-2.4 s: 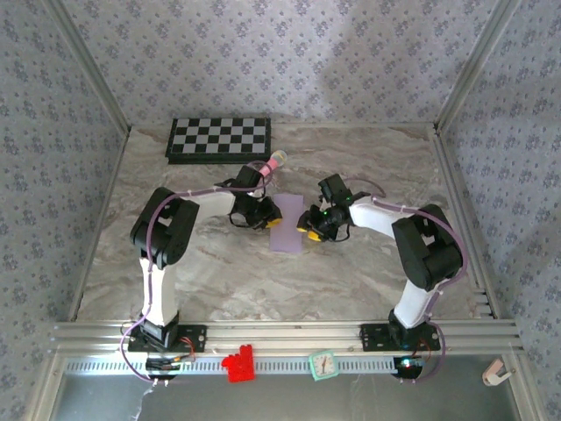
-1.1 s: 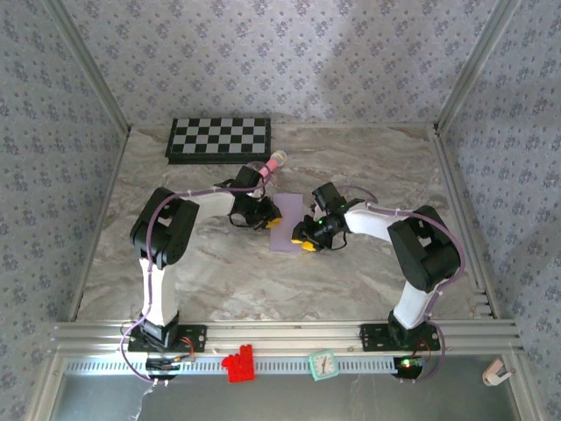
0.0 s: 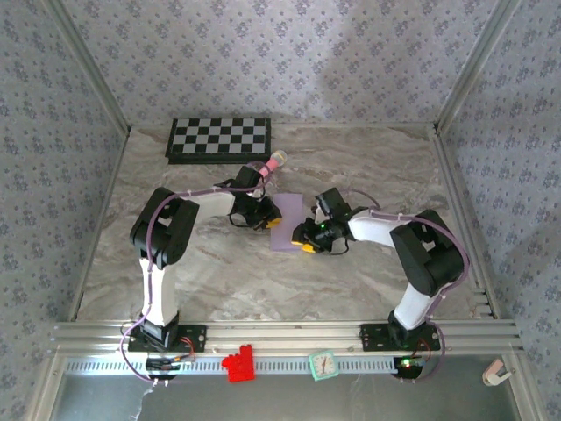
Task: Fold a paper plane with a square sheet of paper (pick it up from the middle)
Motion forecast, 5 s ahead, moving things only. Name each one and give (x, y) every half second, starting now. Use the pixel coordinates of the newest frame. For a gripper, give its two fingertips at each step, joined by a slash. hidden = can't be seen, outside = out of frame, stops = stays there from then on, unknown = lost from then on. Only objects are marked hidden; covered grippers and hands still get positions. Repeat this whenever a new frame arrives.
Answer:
robot's left gripper: (277, 223)/(280, 220) (277, 223)/(280, 220) (277, 223)/(280, 220) (277, 223)/(280, 220) (277, 223)/(280, 220) (277, 223)/(280, 220) (279, 212)/(284, 208) (276, 219)/(280, 216) stops
robot's right gripper: (293, 241)/(301, 246) (291, 231)/(298, 237) (294, 230)/(302, 236) (293, 235)/(299, 241) (296, 238)/(298, 241) (298, 241)/(299, 242) (303, 243)/(303, 244) (301, 238)/(301, 238) (287, 232)/(287, 232) stops

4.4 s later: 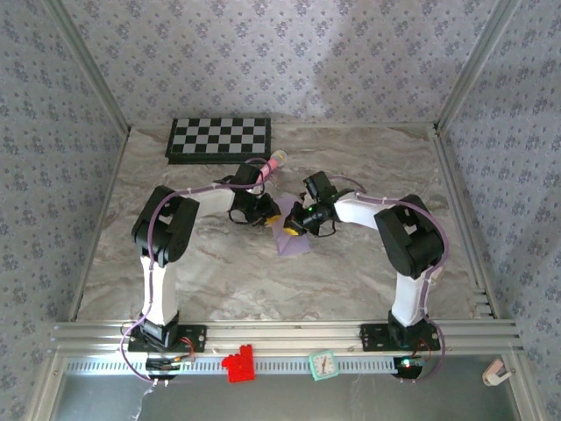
robot's left gripper: (276, 220)/(279, 217) (276, 220)/(279, 217) (276, 220)/(279, 217) (276, 220)/(279, 217) (276, 220)/(279, 217) (276, 220)/(279, 217) (276, 220)/(279, 217) (259, 204)/(264, 199) (262, 214)/(265, 211) (276, 226)/(276, 226) (275, 231)/(275, 231)

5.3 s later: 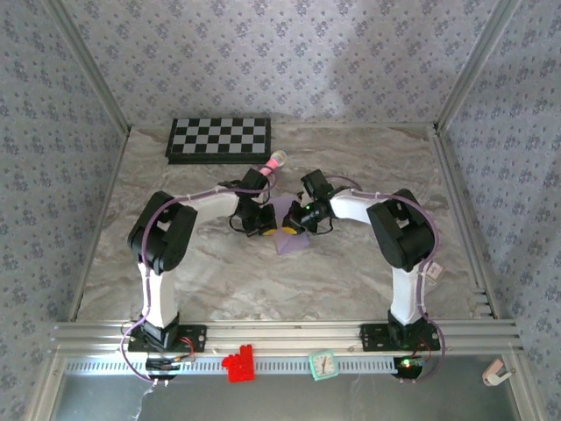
robot's left gripper: (273, 231)/(273, 231) (273, 231)/(273, 231) (274, 230)/(274, 229) (276, 226)/(278, 225) (278, 242)/(280, 241) (280, 235)/(282, 234) (278, 240)/(279, 239) (277, 241)/(278, 241) (262, 250)/(262, 250) (274, 239)/(275, 239) (274, 243)/(274, 243)

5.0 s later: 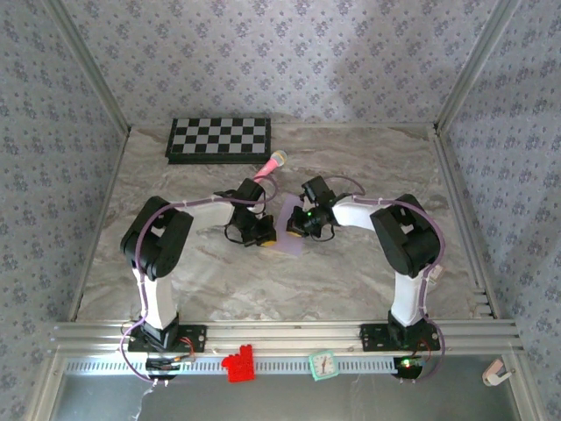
robot's left gripper: (274, 243)/(274, 243) (274, 243)/(274, 243) (273, 244)/(274, 243) (276, 232)/(282, 229) stops
robot's right gripper: (289, 231)/(289, 231) (285, 233)/(285, 233) (309, 226)/(309, 226) (310, 213)/(317, 217) (302, 224)/(310, 231) (296, 225)/(304, 233) (292, 227)/(299, 234) (295, 221)/(301, 228) (293, 226)/(298, 232) (293, 226)/(298, 232) (290, 226)/(293, 231)

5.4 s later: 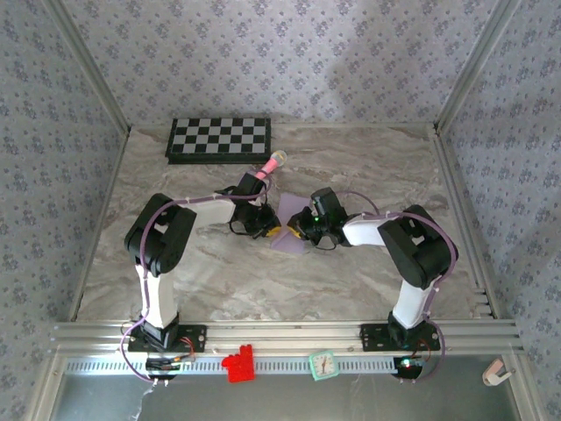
purple paper sheet: (292, 224) (287, 207) (282, 190) (277, 172) (278, 173) (272, 178) (256, 184) (243, 222) (250, 222) (259, 223) (260, 223)
robot's left gripper: (277, 231)/(279, 229) (250, 216)/(258, 207) (249, 201)/(259, 182) (268, 194)/(273, 179) (270, 188)/(272, 182) (270, 191)/(271, 191) (245, 197)/(246, 197) (237, 212)/(238, 212) (264, 230)/(277, 231) (226, 207)/(244, 196) (199, 220)/(220, 200)
robot's right gripper: (289, 226)/(291, 228) (290, 224)/(290, 224) (286, 185)/(286, 186) (281, 175)/(282, 176) (283, 173)/(283, 174) (297, 177)/(302, 184) (330, 182)/(343, 193) (339, 185)/(355, 197) (344, 190)/(359, 203) (305, 203)/(321, 212) (255, 217)/(271, 220)

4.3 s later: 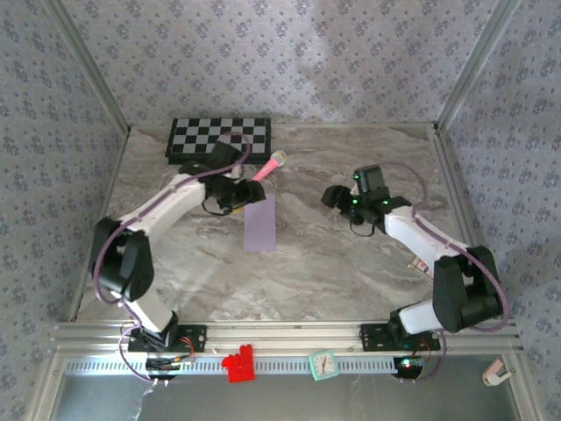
purple paper sheet: (259, 223) (259, 223) (262, 225) (287, 231) stops
robot's left gripper: (243, 208)/(261, 200) (200, 219)/(221, 200) (204, 221)/(225, 200) (230, 227)/(249, 208) (253, 239)/(269, 224) (262, 244)/(273, 235) (268, 242)/(277, 234) (272, 242)/(281, 235) (275, 244)/(282, 238) (277, 239)/(281, 235) (278, 235)/(278, 234)
robot's right gripper: (325, 199)/(341, 209) (261, 214)/(277, 218) (260, 224)/(274, 227) (283, 227)/(298, 230) (287, 225)/(299, 229) stops

